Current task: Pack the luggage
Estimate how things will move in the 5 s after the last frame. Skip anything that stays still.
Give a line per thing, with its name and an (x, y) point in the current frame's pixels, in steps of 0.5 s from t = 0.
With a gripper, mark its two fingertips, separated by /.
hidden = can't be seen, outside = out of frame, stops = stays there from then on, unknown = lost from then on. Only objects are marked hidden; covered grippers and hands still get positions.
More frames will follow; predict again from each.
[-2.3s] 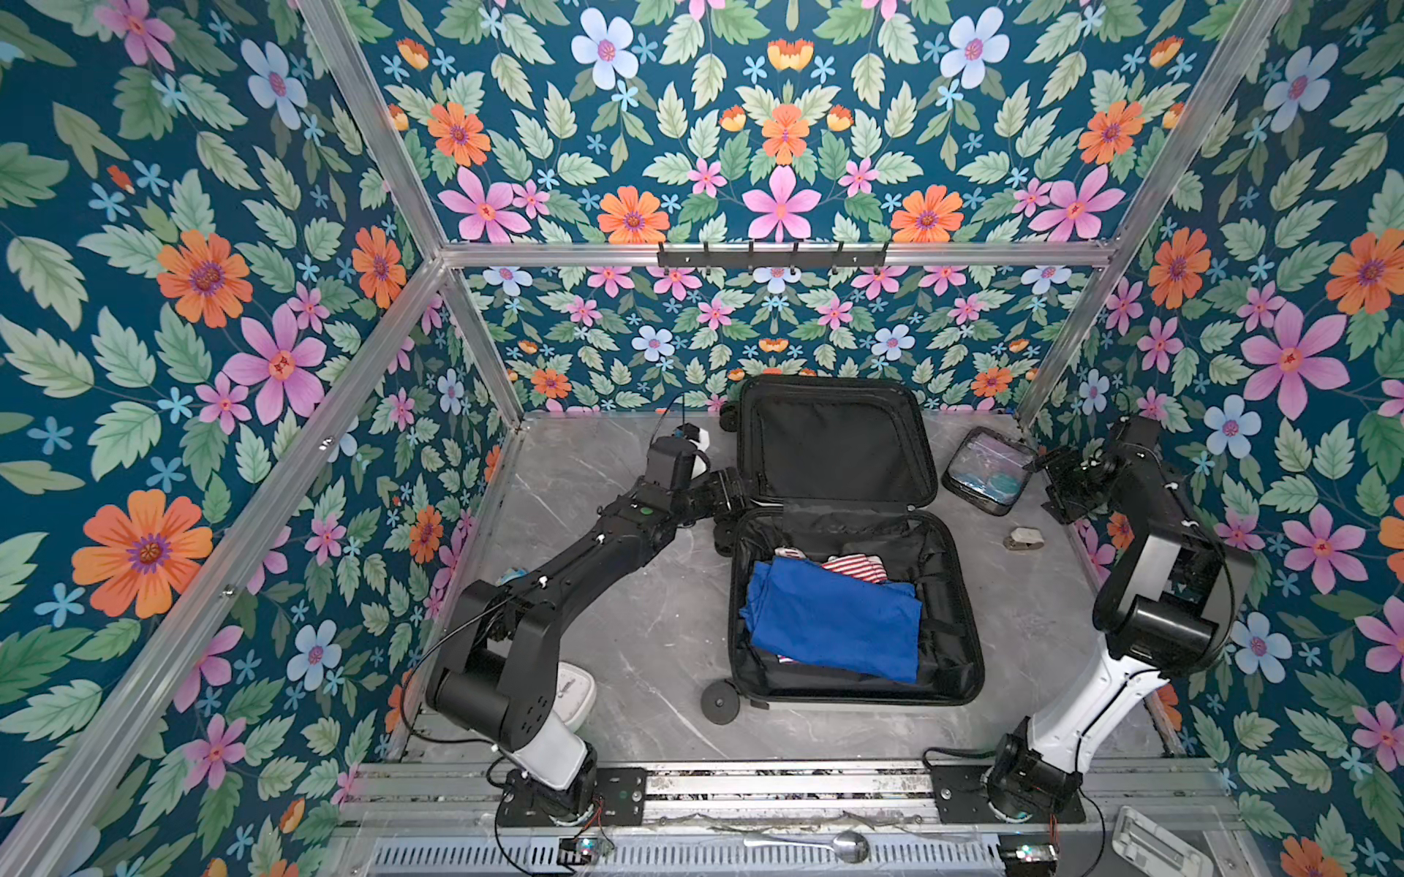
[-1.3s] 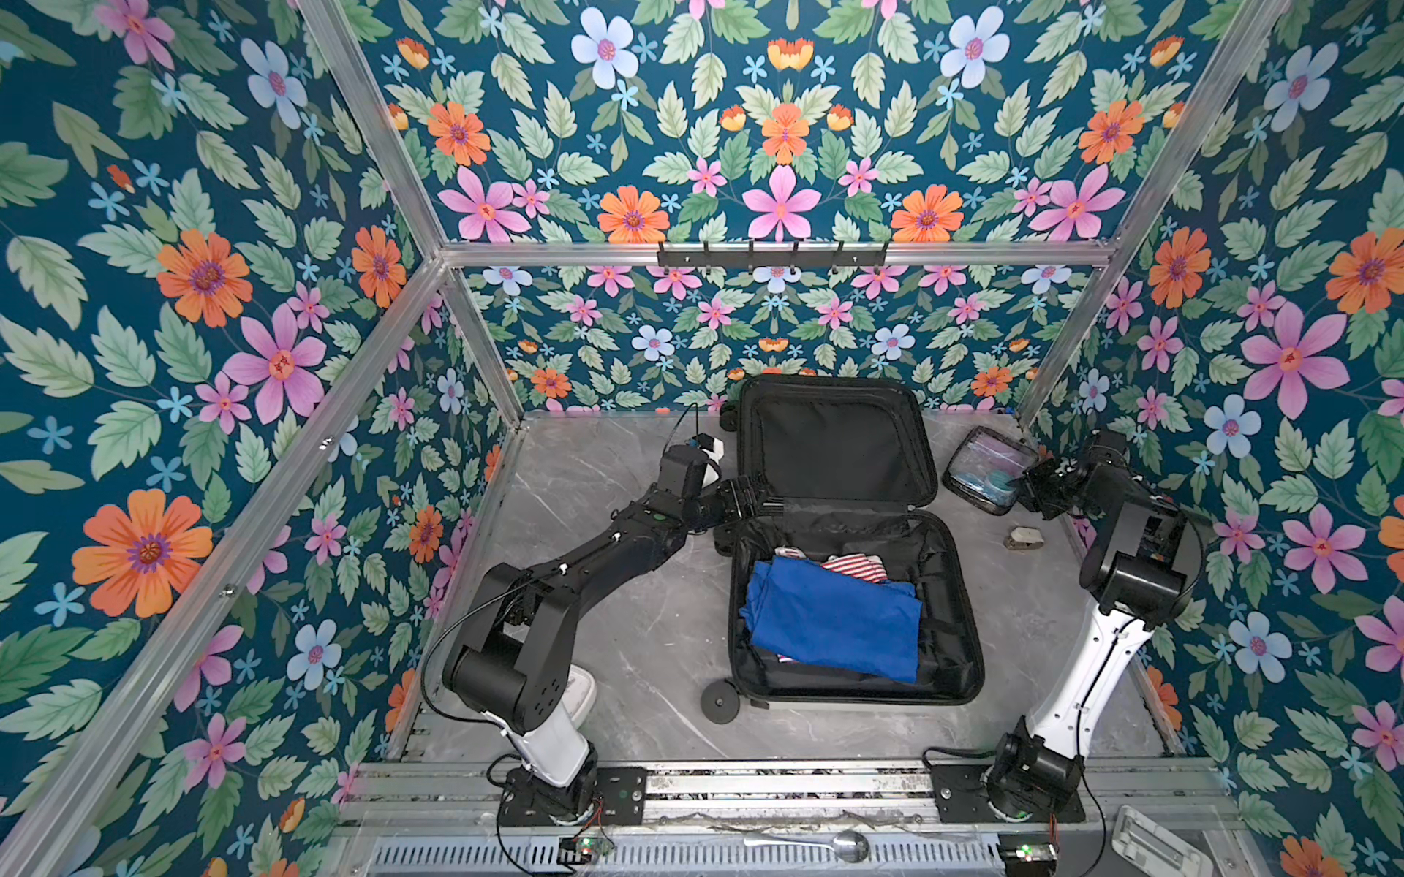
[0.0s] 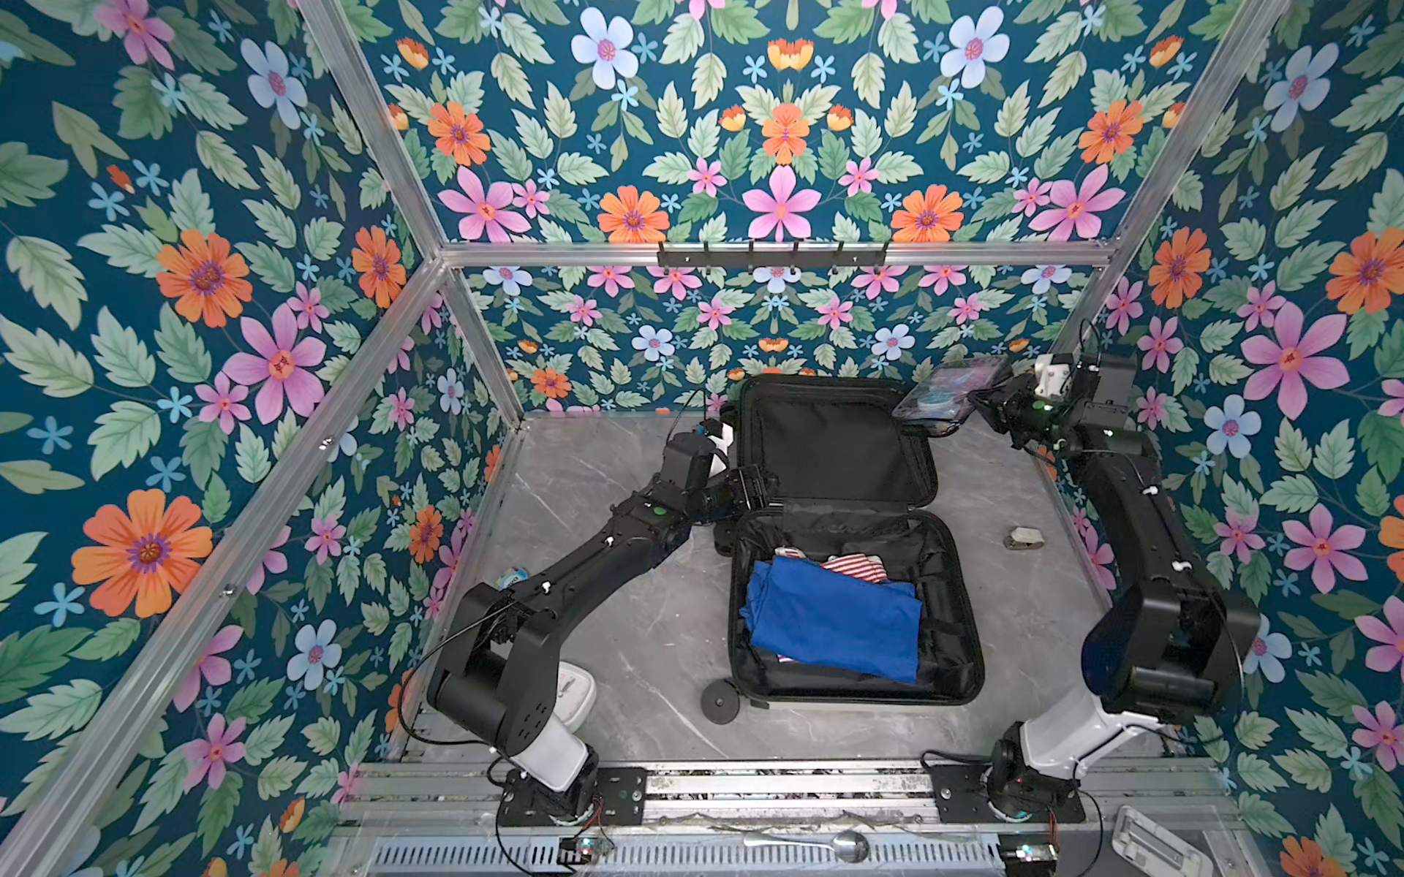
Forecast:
clear toiletry pouch: (945, 395) (850, 479) (811, 540) (809, 569) (807, 599) (815, 602) (820, 604) (822, 605) (824, 596) stops
robot's left gripper: (749, 487)/(780, 479) (730, 504)/(763, 494) (709, 519)/(743, 507) (707, 524)/(741, 512) (712, 531)/(745, 519) (755, 537)/(793, 534) (767, 558)/(800, 559) (781, 576)/(805, 576) (798, 578)/(807, 578) (823, 543)/(823, 544) (822, 563)/(823, 564)
robot's right gripper: (973, 392)/(973, 392) (875, 473)/(875, 473) (837, 539)/(838, 540) (811, 569)/(811, 569) (833, 607)/(833, 607) (837, 610)/(870, 626) (840, 617)/(869, 630) (843, 619)/(859, 626) (847, 620)/(852, 622) (838, 614)/(838, 614) (814, 636)/(815, 636)

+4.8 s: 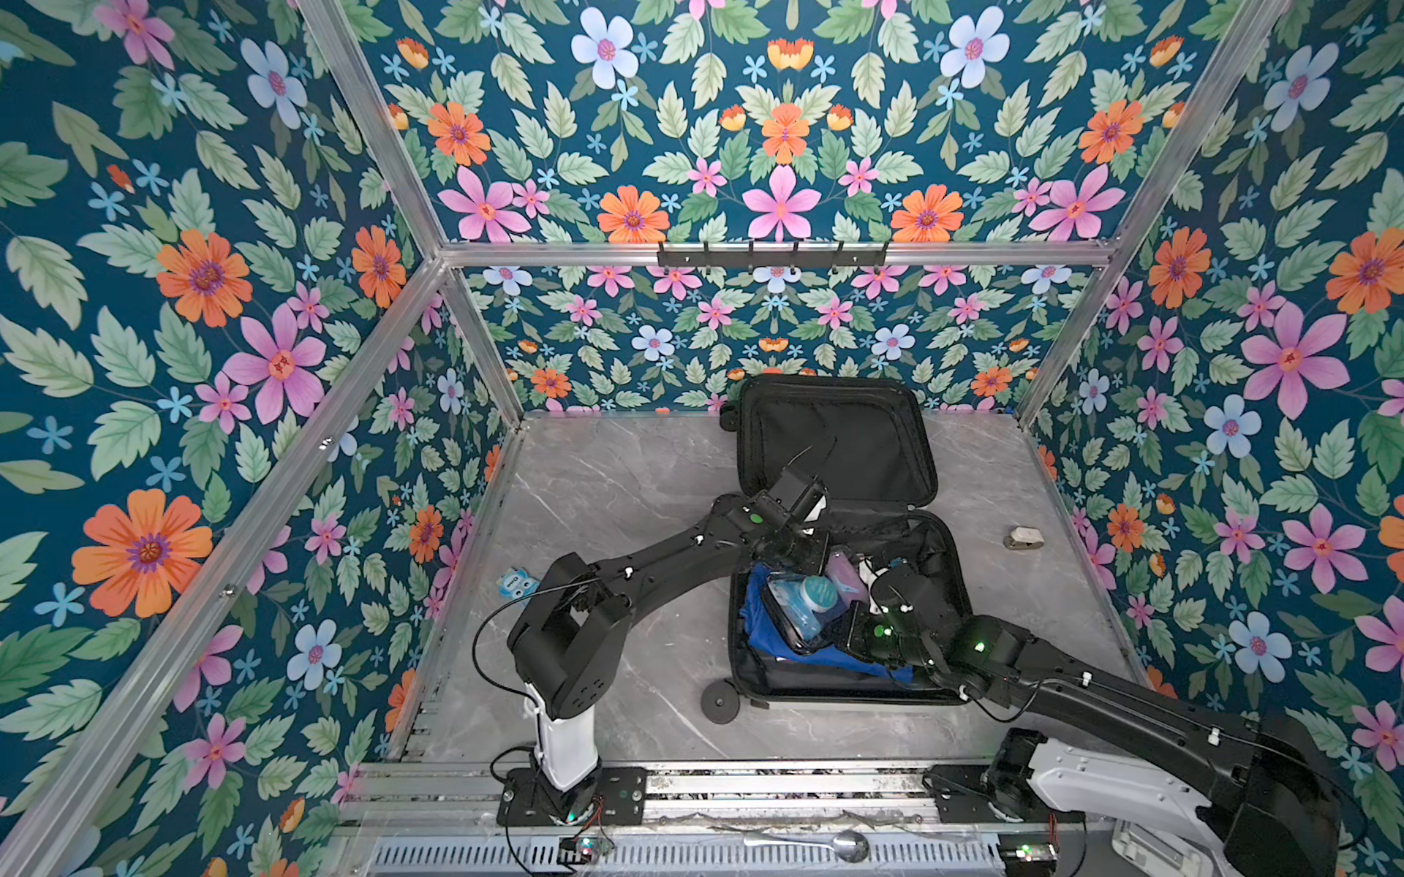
robot's left gripper: (823, 558)/(824, 558) (825, 555)/(825, 555) (833, 552)/(833, 552) (805, 513)/(834, 519) (765, 599)/(794, 590) (784, 609)/(810, 599) (795, 599)/(802, 596) (784, 586)/(785, 586) (773, 611)/(781, 609) (726, 532)/(757, 526) (717, 438)/(744, 433)
robot's right gripper: (823, 632)/(823, 632) (780, 641)/(798, 647) (854, 592)/(884, 602) (871, 565)/(904, 583) (855, 560)/(885, 571) (858, 563)/(891, 574) (868, 564)/(875, 566) (859, 606)/(860, 606) (855, 631)/(871, 637) (875, 589)/(911, 602) (929, 497)/(962, 526)

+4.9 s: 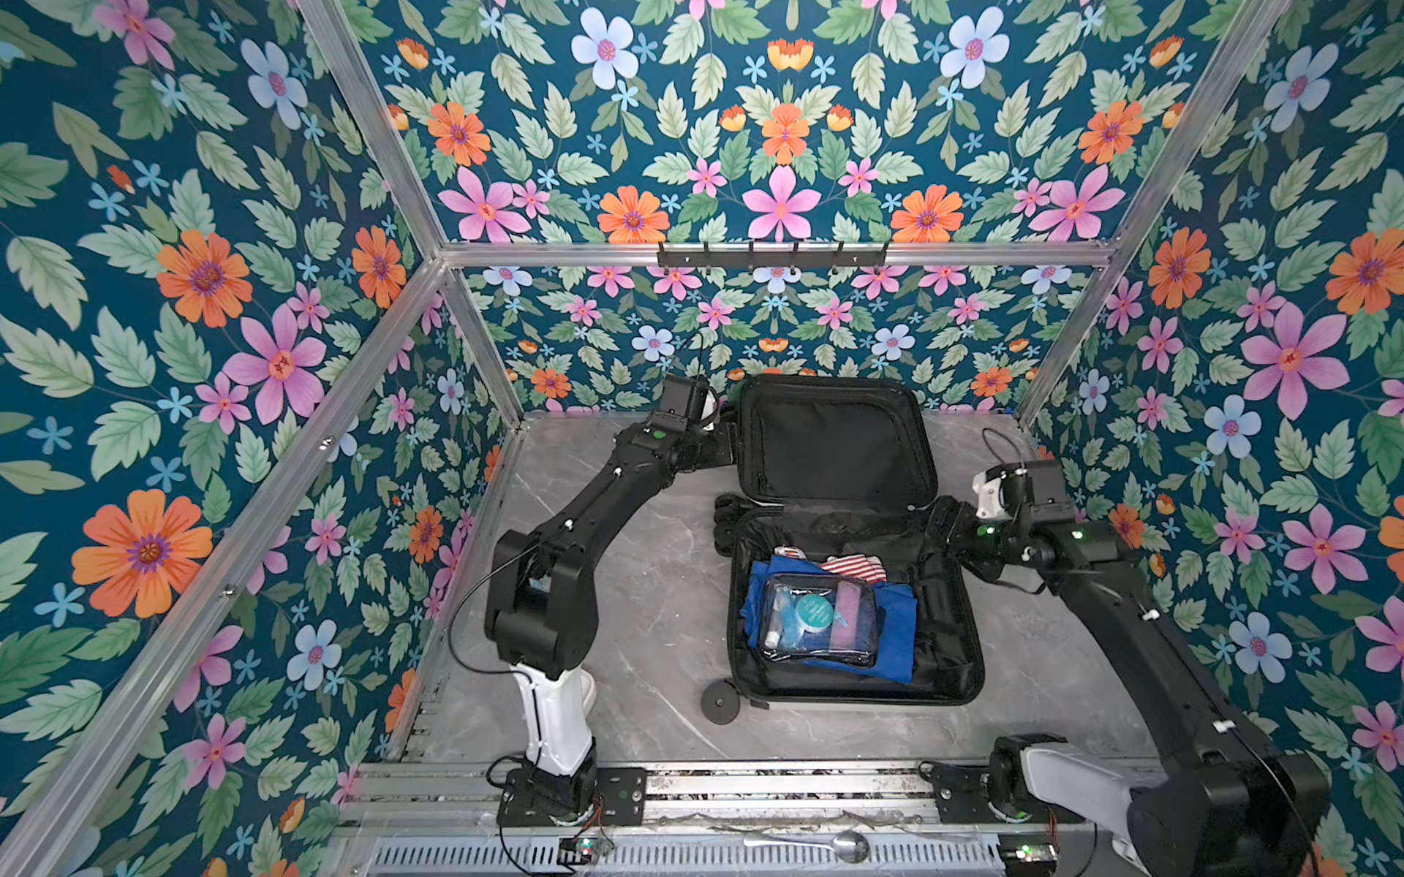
clear toiletry pouch: (820, 618) (820, 618) (820, 618) (820, 618) (815, 621) (811, 623) (807, 627) (797, 635) (794, 638) stops
white suitcase with black lining: (847, 544) (847, 544) (847, 544) (847, 544) (840, 545) (835, 545) (831, 545) stops
folded blue shirt: (831, 618) (831, 618) (831, 618) (831, 618) (826, 621) (822, 623) (818, 627) (808, 635) (805, 638) stops
red and white striped garment: (838, 588) (838, 588) (838, 588) (838, 588) (833, 590) (828, 593) (825, 595) (817, 602) (814, 605) stops
robot's left gripper: (718, 449)/(745, 444) (713, 411)/(738, 407) (724, 400)/(748, 397) (733, 393)/(748, 390) (747, 380)/(747, 380) (714, 385)/(734, 381) (717, 394)/(731, 391) (719, 392)/(721, 391) (711, 378)/(713, 378) (712, 370)/(714, 370) (717, 381)/(720, 382)
robot's right gripper: (910, 524)/(947, 550) (937, 424)/(962, 448) (920, 403)/(941, 422) (910, 402)/(920, 415) (904, 401)/(904, 402) (903, 383)/(904, 383) (900, 386)/(900, 387) (896, 392)/(896, 393) (903, 367)/(904, 368) (920, 365)/(921, 365) (941, 383)/(942, 383)

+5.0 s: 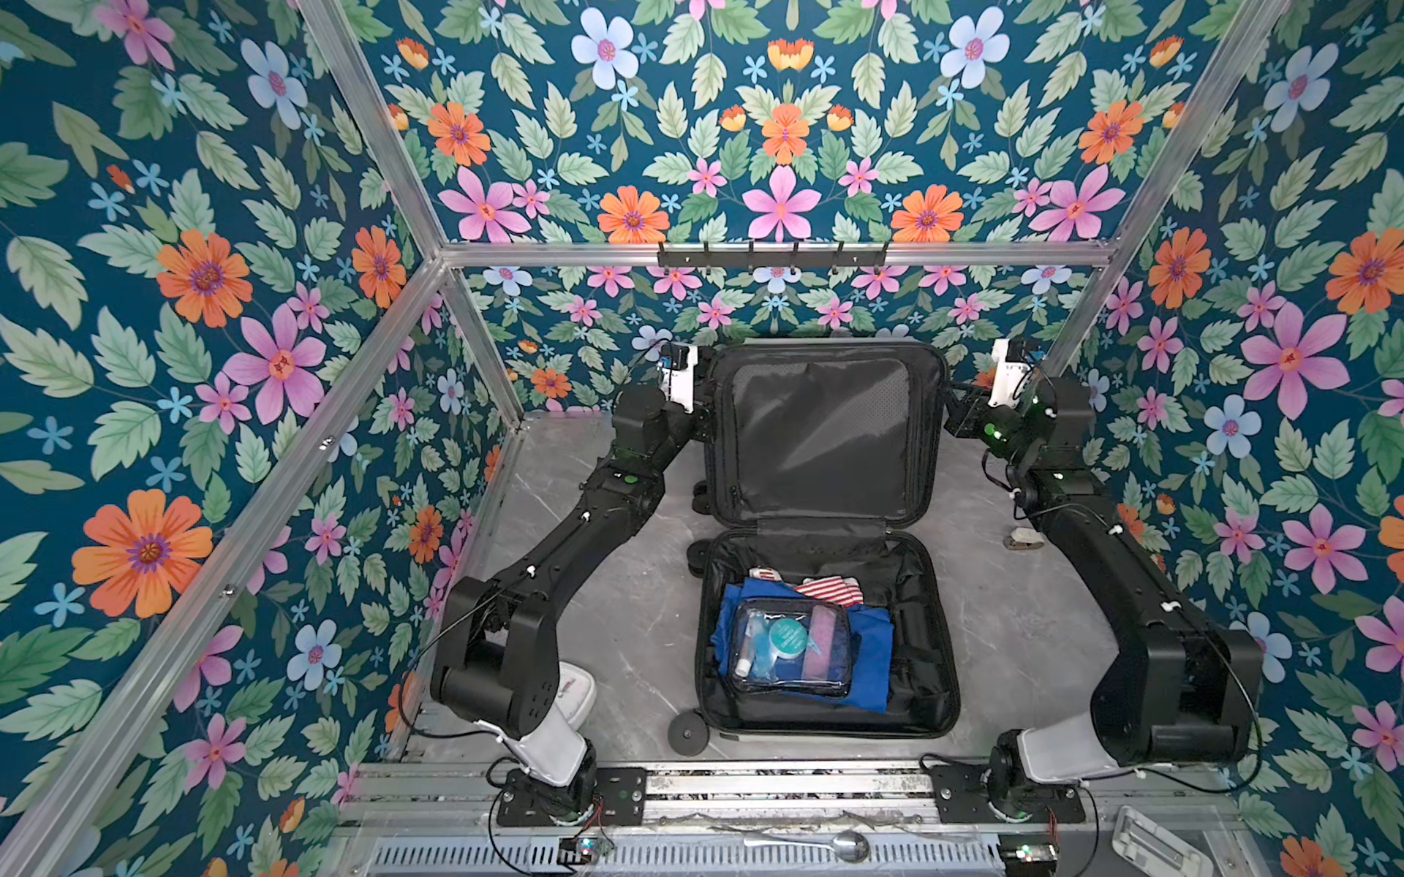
clear toiletry pouch: (792, 647) (792, 653) (791, 633) (790, 605) (790, 581) (790, 581) (790, 581) (790, 581) (790, 581) (790, 581) hidden
white suitcase with black lining: (823, 539) (827, 544) (824, 523) (823, 499) (824, 481) (825, 488) (827, 501) (825, 516) (821, 533) (818, 548) (818, 553)
folded blue shirt: (803, 647) (803, 653) (802, 634) (801, 607) (801, 583) (801, 583) (801, 583) (801, 583) (801, 583) (801, 583) hidden
red and white striped garment: (814, 614) (814, 620) (812, 603) (811, 577) (810, 555) (810, 555) (810, 555) hidden hidden hidden hidden
robot's left gripper: (717, 381)/(720, 382) (727, 399)/(730, 400) (725, 371)/(728, 372) (723, 332)/(725, 333) (716, 358)/(718, 358) (714, 379)/(717, 380) (710, 411)/(721, 415) (704, 463)/(723, 471) (696, 518)/(711, 526) (706, 588)/(713, 591) (718, 639)/(722, 640)
robot's right gripper: (941, 383)/(942, 383) (958, 399)/(959, 399) (948, 377)/(948, 377) (939, 339)/(940, 339) (941, 352)/(941, 352) (947, 376)/(948, 375) (953, 405)/(960, 404) (959, 463)/(972, 463) (964, 533)/(974, 536) (968, 564)/(982, 569) (972, 577)/(987, 586)

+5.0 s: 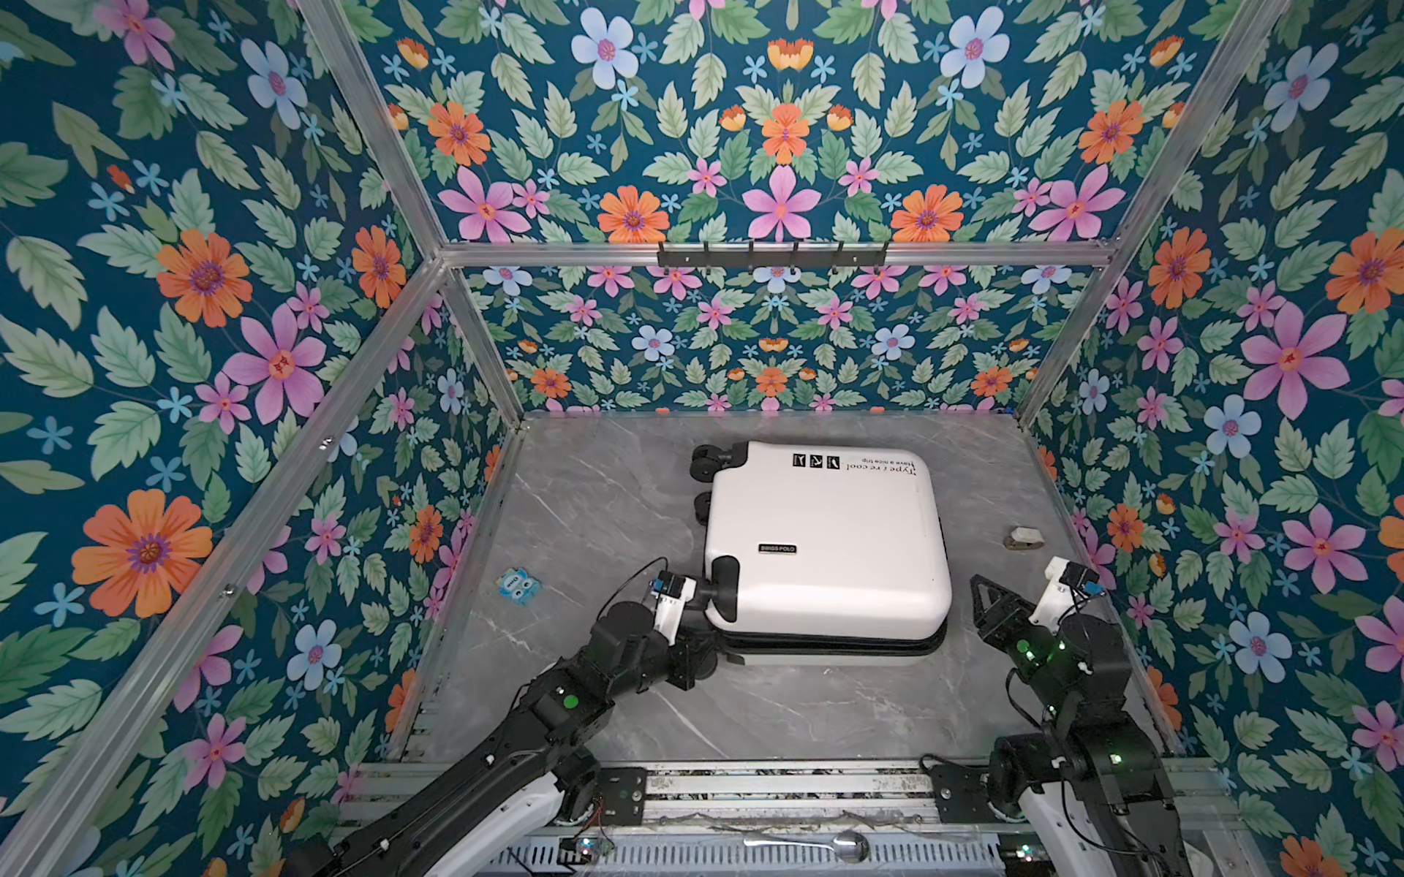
white suitcase with black lining: (818, 553) (818, 553) (818, 553) (818, 553) (816, 553) (809, 525) (802, 497) (799, 486) stops
robot's left gripper: (718, 639)/(722, 640) (719, 649)/(726, 651) (700, 487)/(720, 488) (694, 398)/(710, 397) (720, 440)/(731, 440) (709, 474)/(716, 474) (706, 539)/(713, 538) (719, 565)/(726, 565) (682, 533)/(701, 532) (625, 511)/(670, 500) (604, 518)/(658, 503)
robot's right gripper: (972, 577)/(987, 586) (969, 583)/(989, 598) (939, 612)/(950, 621) (916, 661)/(927, 672) (896, 648)/(907, 660) (901, 592)/(916, 604) (886, 499)/(898, 510) (870, 457)/(884, 468) (919, 455)/(941, 466) (937, 465)/(985, 488) (926, 471)/(963, 498)

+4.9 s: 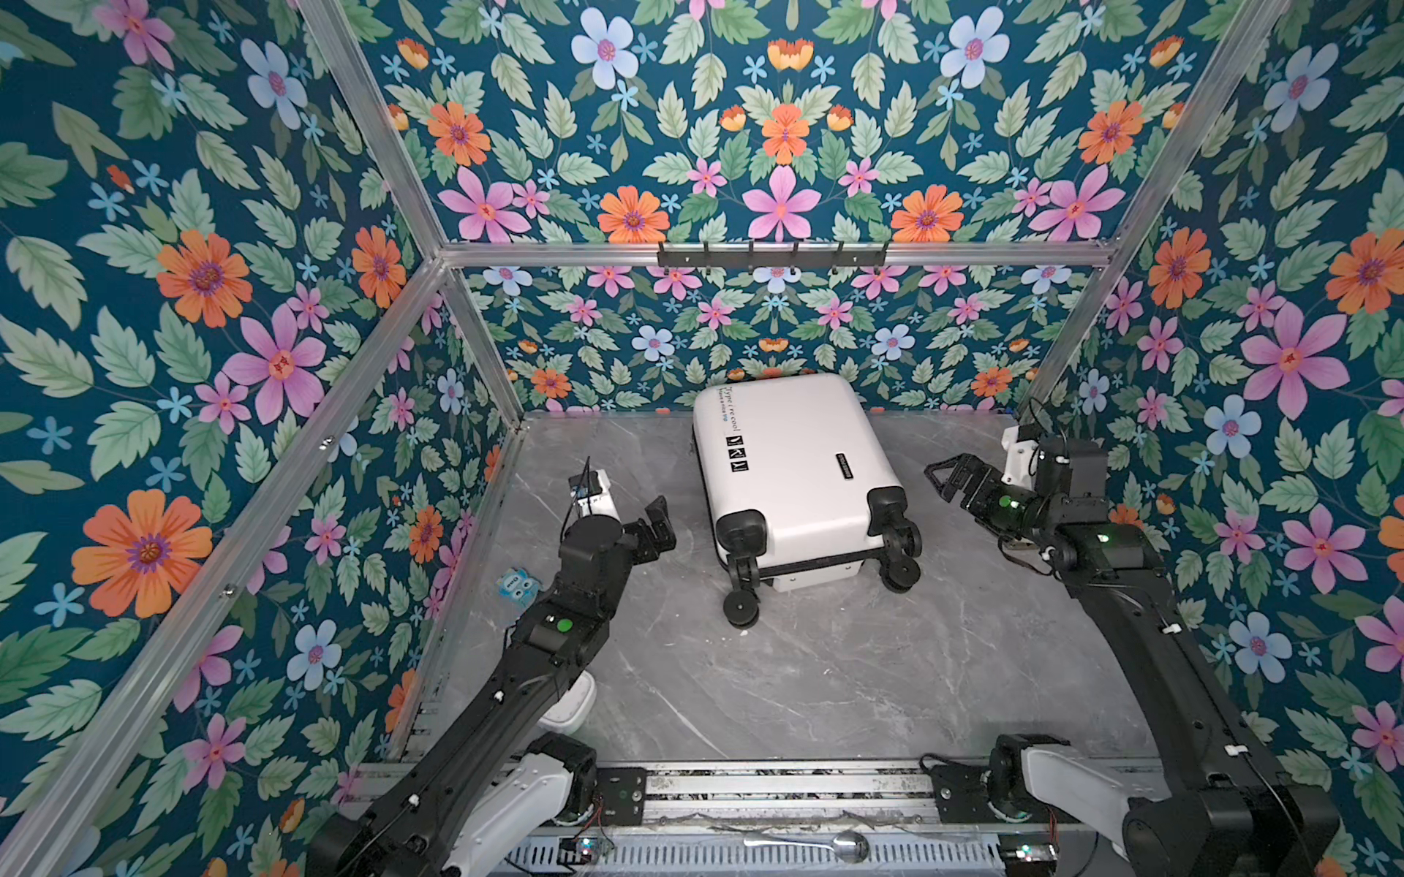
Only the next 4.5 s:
white suitcase with black lining: (798, 482) (798, 482) (800, 481) (808, 478) (812, 477) (817, 475) (825, 474) stops
robot's left gripper: (610, 512)/(664, 499) (650, 535)/(685, 529) (682, 527)/(713, 521) (698, 518)/(727, 512) (673, 535)/(712, 524) (689, 547)/(718, 550) (723, 538)/(741, 548) (747, 540)/(759, 550) stops
robot's right gripper: (928, 468)/(966, 495) (862, 498)/(897, 514) (740, 556)/(793, 553) (725, 574)/(776, 567) (748, 571)/(766, 568) (761, 563)/(782, 560) (782, 569)/(803, 564) stops

